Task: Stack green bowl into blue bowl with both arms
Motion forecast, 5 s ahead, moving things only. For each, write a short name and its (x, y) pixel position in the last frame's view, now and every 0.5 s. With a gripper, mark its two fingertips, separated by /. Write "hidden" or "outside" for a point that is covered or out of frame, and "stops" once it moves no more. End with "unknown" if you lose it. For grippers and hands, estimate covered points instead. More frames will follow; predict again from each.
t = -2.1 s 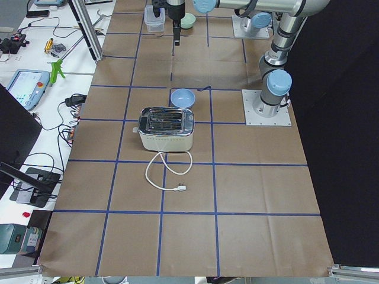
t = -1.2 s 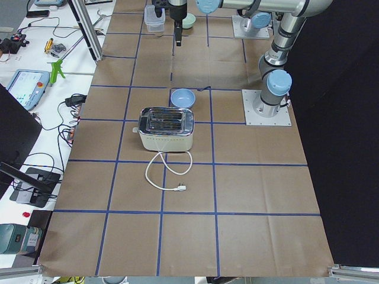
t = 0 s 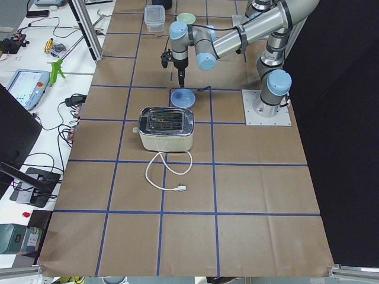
blue bowl: (183, 99) (182, 97) (181, 95) (180, 93) (174, 74) (168, 56) stops
robot's left gripper: (183, 87)/(183, 76) (183, 94)/(183, 84) (184, 93)/(184, 91) (181, 85)/(181, 85) (173, 62)/(173, 61) (173, 51)/(173, 51) (174, 51)/(176, 49) (174, 44)/(178, 36) (179, 40)/(183, 30) (182, 43)/(185, 32) (183, 43)/(185, 32)
robot's right gripper: outside outside outside (185, 11)/(186, 4) (188, 19)/(190, 13) (189, 21)/(190, 16) (188, 17)/(188, 16) (182, 2)/(182, 2) outside (179, 4)/(179, 4) (175, 24)/(175, 24)

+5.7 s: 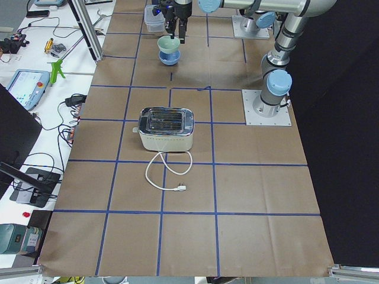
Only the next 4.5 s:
green bowl: (168, 44) (168, 49) (168, 51) stops
robot's right gripper: (174, 41)/(174, 40) (173, 45)/(174, 45) (173, 46)/(173, 46) (168, 38)/(173, 33) (176, 18)/(180, 11) (188, 0)/outside outside stops

